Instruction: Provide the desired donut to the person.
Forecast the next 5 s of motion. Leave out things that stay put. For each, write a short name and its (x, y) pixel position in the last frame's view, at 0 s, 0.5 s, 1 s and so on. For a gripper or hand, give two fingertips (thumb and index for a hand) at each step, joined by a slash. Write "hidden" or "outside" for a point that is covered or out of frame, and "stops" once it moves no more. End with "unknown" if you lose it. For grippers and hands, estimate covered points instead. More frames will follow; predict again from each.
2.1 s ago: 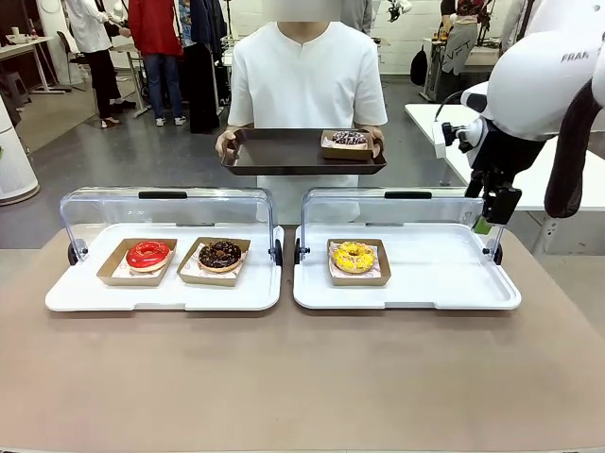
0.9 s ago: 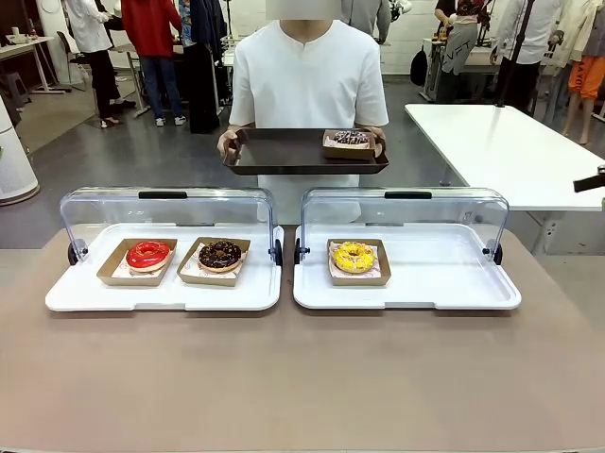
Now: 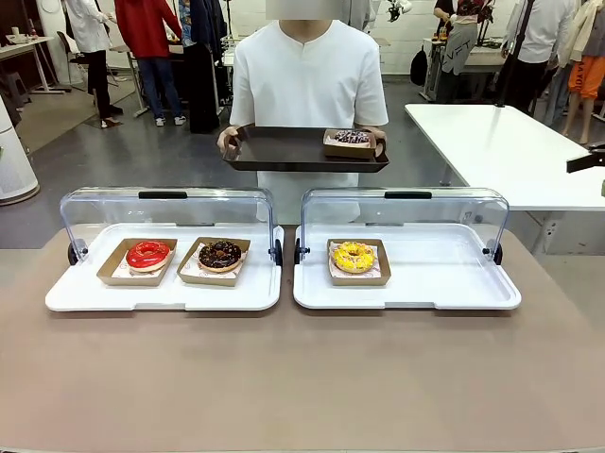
hand on the left: (237, 133)/(226, 150) (233, 131)/(225, 156) (150, 108)/(143, 139) (104, 138)/(92, 162) (117, 162)/(113, 188) (112, 161)/(112, 187) (107, 160)/(107, 187) (108, 157)/(106, 185) (114, 155)/(114, 179) (118, 153)/(116, 180) (119, 153)/(117, 181)
robot's left gripper: outside outside outside outside outside outside (29, 210)/(47, 180) (53, 254)/(78, 228) (78, 270)/(99, 243) (95, 290)/(115, 259) (97, 291)/(116, 259)

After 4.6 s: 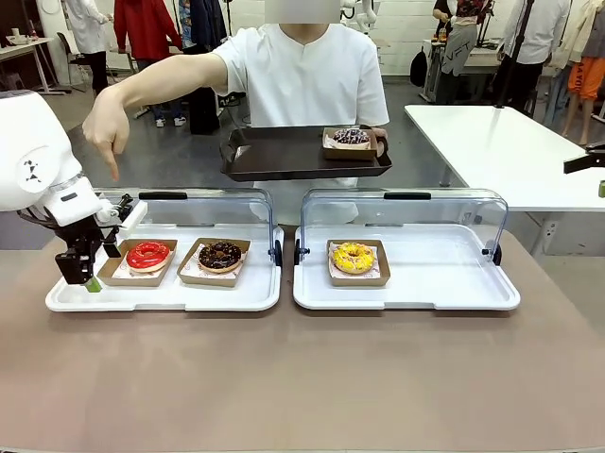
red glazed donut in cardboard box: (138, 260) (138, 260) (138, 260) (138, 260) (138, 260) (138, 260) (141, 260) (144, 259) (142, 260) (123, 253) (94, 236)
hand on the left: (118, 153)/(116, 180) (119, 153)/(117, 181) (120, 153)/(118, 181) (122, 150)/(120, 178) (122, 150)/(120, 178) (121, 151)/(119, 179) (120, 152)/(118, 180) (119, 153)/(116, 180) (118, 152)/(115, 178) (151, 145)/(151, 171) (207, 134)/(210, 161)
robot's left gripper: (97, 291)/(116, 259) (96, 291)/(116, 259) (99, 295)/(118, 264) (107, 290)/(124, 259) (103, 287)/(118, 258) (105, 291)/(120, 263) (110, 290)/(120, 270) (113, 286)/(116, 280) (113, 282)/(113, 282) (85, 288)/(86, 288) (49, 265)/(50, 264)

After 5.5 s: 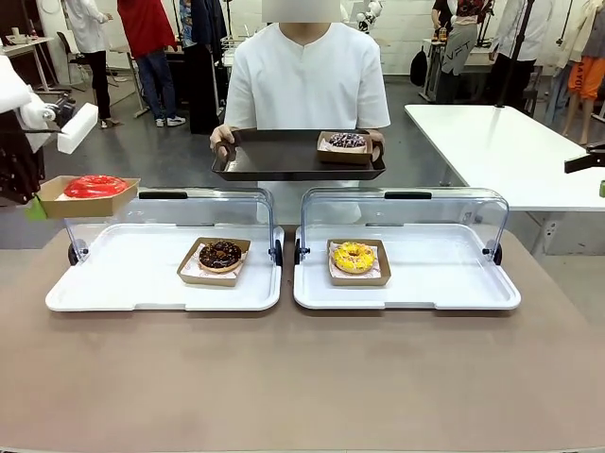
red glazed donut in cardboard box: (89, 196) (89, 198) (90, 197) (90, 197) (91, 197) (91, 198) (135, 166) (179, 134) (222, 124) (237, 134) (240, 139)
dark serving tray with handles: (298, 156) (296, 157) (292, 171) (288, 176) (287, 175) (286, 175) stops
white-sprinkled chocolate donut in cardboard box: (345, 147) (346, 148) (348, 160) (345, 165) (344, 163) stops
hand on the left: (233, 141)/(223, 158) (226, 141)/(214, 157) (215, 152)/(199, 170) (211, 157)/(196, 176) (210, 156)/(196, 174) (210, 155)/(196, 173) stops
hand on the right: (369, 135)/(376, 156) (374, 136)/(380, 157) (379, 147)/(385, 169) stops
robot's left gripper: (40, 217)/(41, 216) (42, 220)/(42, 219) (41, 218)/(42, 218) (41, 218)/(42, 218) (42, 218)/(42, 218) (42, 219)/(42, 218) (45, 173)/(46, 173) (119, 143)/(119, 142) (185, 139)/(185, 138) (211, 149)/(211, 148) (216, 149)/(216, 149)

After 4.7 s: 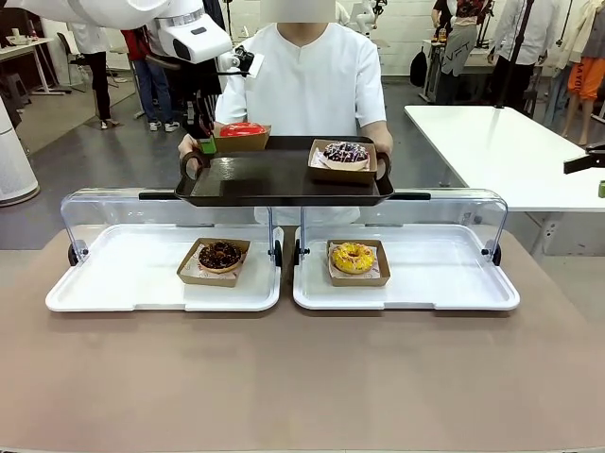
red glazed donut in cardboard box: (240, 137) (239, 140) (238, 143) (237, 145) (233, 149) (232, 156) (230, 158) (227, 159) (224, 158) (226, 153) (235, 146)
dark serving tray with handles: (285, 171) (285, 170) (285, 169) (285, 168) (282, 169) (281, 170) (279, 170) (278, 170) (277, 169) (279, 164) (290, 157)
white-sprinkled chocolate donut in cardboard box: (342, 160) (342, 160) (342, 159) (342, 158) (339, 159) (338, 160) (337, 160) (335, 160) (334, 159) (335, 154) (342, 146)
hand on the left: (208, 152)/(194, 169) (208, 151)/(193, 168) (207, 150)/(193, 168) (207, 149)/(193, 167) (204, 149)/(190, 168) (203, 150)/(189, 169) (202, 150)/(188, 169) (200, 150)/(186, 169) (198, 148)/(184, 166) (198, 142)/(185, 158) (204, 136)/(194, 151)
hand on the right: (376, 148)/(381, 170) (376, 147)/(381, 169) (376, 146)/(381, 168) (376, 145)/(381, 167) (373, 146)/(378, 168) (372, 147)/(376, 169) (370, 147)/(375, 169) (368, 147)/(373, 169) (366, 146)/(371, 168) (366, 141)/(372, 161) (370, 133)/(377, 152)
robot's left gripper: (213, 151)/(213, 151) (215, 151)/(216, 150) (215, 151)/(215, 151) (210, 158)/(210, 158) (206, 162)/(206, 161) (203, 177)/(208, 161) (204, 175)/(208, 164) (202, 175)/(209, 154) (201, 172)/(209, 149) (186, 168)/(198, 145) (100, 181)/(116, 151)

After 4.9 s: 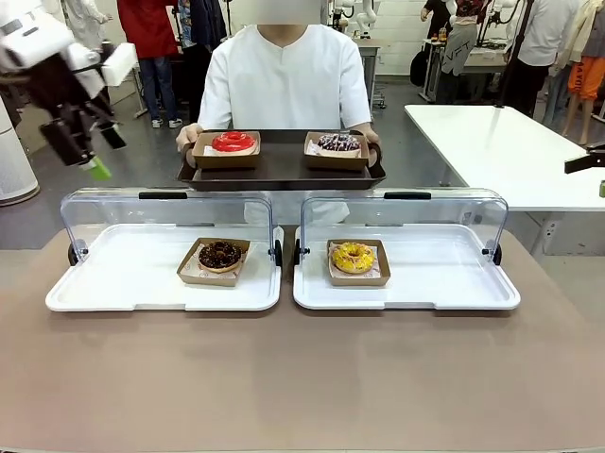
red glazed donut in cardboard box: (228, 149) (266, 136) (332, 133) (383, 122) (421, 122) (456, 131) (490, 140) (506, 150) (516, 161) (525, 170) (525, 169)
dark serving tray with handles: (282, 160) (321, 143) (373, 135) (406, 121) (433, 118) (461, 126) (489, 133) (502, 143) (511, 154) (519, 162) (519, 162)
white-sprinkled chocolate donut in cardboard box: (337, 150) (363, 130) (397, 119) (415, 105) (432, 103) (450, 112) (469, 120) (480, 130) (489, 139) (496, 147) (496, 147)
hand on the left: (198, 138)/(186, 152) (231, 130)/(227, 145) (301, 132)/(311, 147) (362, 126)/(374, 136) (411, 129)/(419, 138) (454, 140)/(454, 148) (497, 152)/(488, 159) (515, 162)/(509, 170) (527, 171)/(527, 181) (536, 179)/(541, 190) (535, 179)/(540, 190)
hand on the right: (366, 137)/(372, 156) (388, 117)/(397, 136) (409, 106)/(420, 121) (416, 92)/(423, 105) (424, 92)/(427, 102) (439, 100)/(437, 109) (453, 108)/(447, 116) (463, 117)/(456, 125) (473, 126)/(465, 134) (480, 134)/(472, 142) (480, 134)/(472, 142)
robot's left gripper: (113, 176)/(129, 147) (76, 185)/(92, 154) (78, 186)/(95, 154) (78, 186)/(95, 154) (78, 186)/(95, 154) (78, 186)/(95, 154) (71, 169)/(87, 140) outside/(1, 124) outside/(8, 167) outside/(13, 177) outside/(13, 174)

